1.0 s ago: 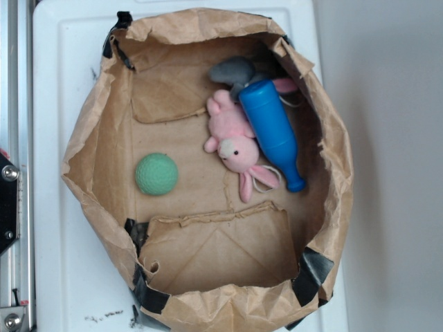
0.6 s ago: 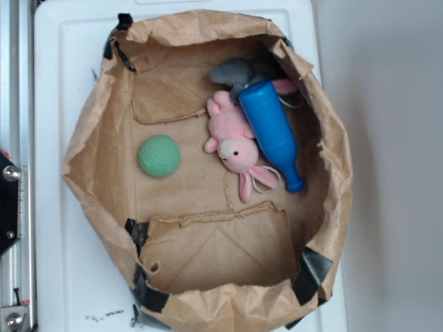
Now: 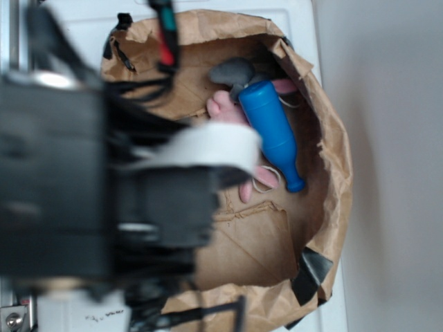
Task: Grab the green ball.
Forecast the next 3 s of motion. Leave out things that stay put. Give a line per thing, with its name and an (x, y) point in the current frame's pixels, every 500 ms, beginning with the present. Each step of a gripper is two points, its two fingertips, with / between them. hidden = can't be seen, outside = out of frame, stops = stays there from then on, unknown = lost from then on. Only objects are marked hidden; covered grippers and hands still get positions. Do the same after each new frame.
green ball: hidden (157, 165) (157, 165) (157, 165) (157, 165) hidden (127, 142)
black robot gripper: (104, 252)/(104, 197) (175, 218)/(173, 142) (189, 220)/(186, 121) (158, 212)/(156, 120) (155, 197)/(153, 122) (151, 184)/(149, 125) (127, 167)/(125, 119)

